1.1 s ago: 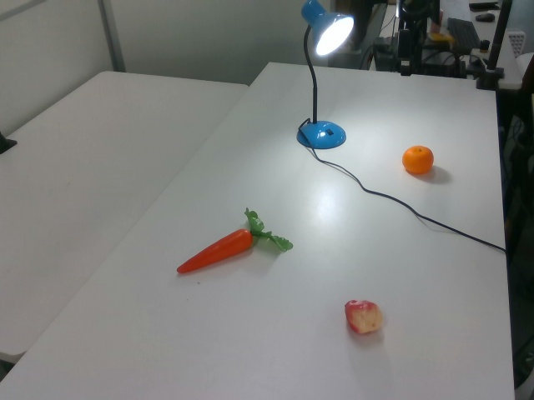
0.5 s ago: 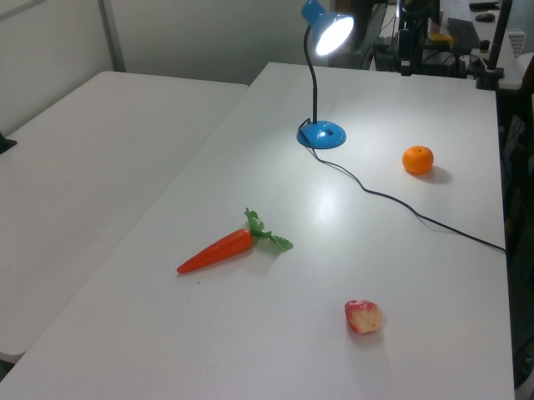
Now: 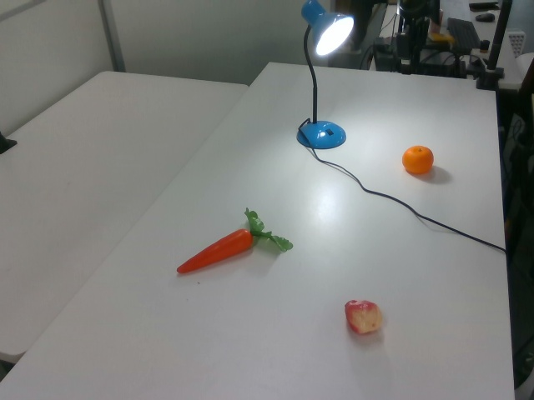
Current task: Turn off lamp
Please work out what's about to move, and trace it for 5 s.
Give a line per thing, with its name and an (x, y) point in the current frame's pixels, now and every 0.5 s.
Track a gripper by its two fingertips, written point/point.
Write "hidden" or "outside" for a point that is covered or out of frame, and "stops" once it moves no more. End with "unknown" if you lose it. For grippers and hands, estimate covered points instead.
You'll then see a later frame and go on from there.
gripper: (413, 67)/(406, 73) (398, 62)/(393, 64) (379, 64)/(373, 66) (368, 78)/(362, 79) (355, 95)/(350, 96) (343, 116)/(338, 117) (341, 119)/(336, 120) (336, 124)/(331, 126) (330, 129)/(326, 130) (330, 132)/(325, 134) (330, 133)/(325, 134)

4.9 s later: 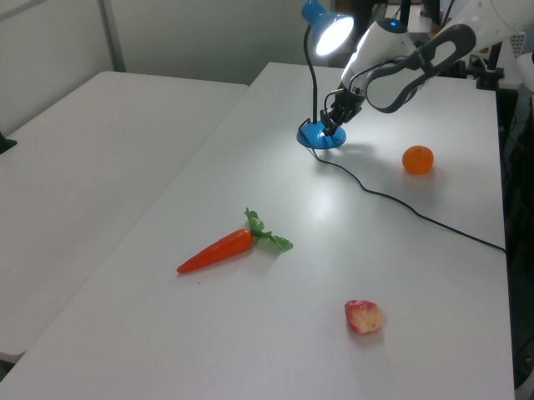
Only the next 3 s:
gripper: (330, 133)/(325, 134) (330, 134)/(325, 135) (330, 134)/(325, 135) (343, 122)/(338, 124) (377, 99)/(368, 105) (388, 76)/(370, 87) (408, 62)/(395, 73)

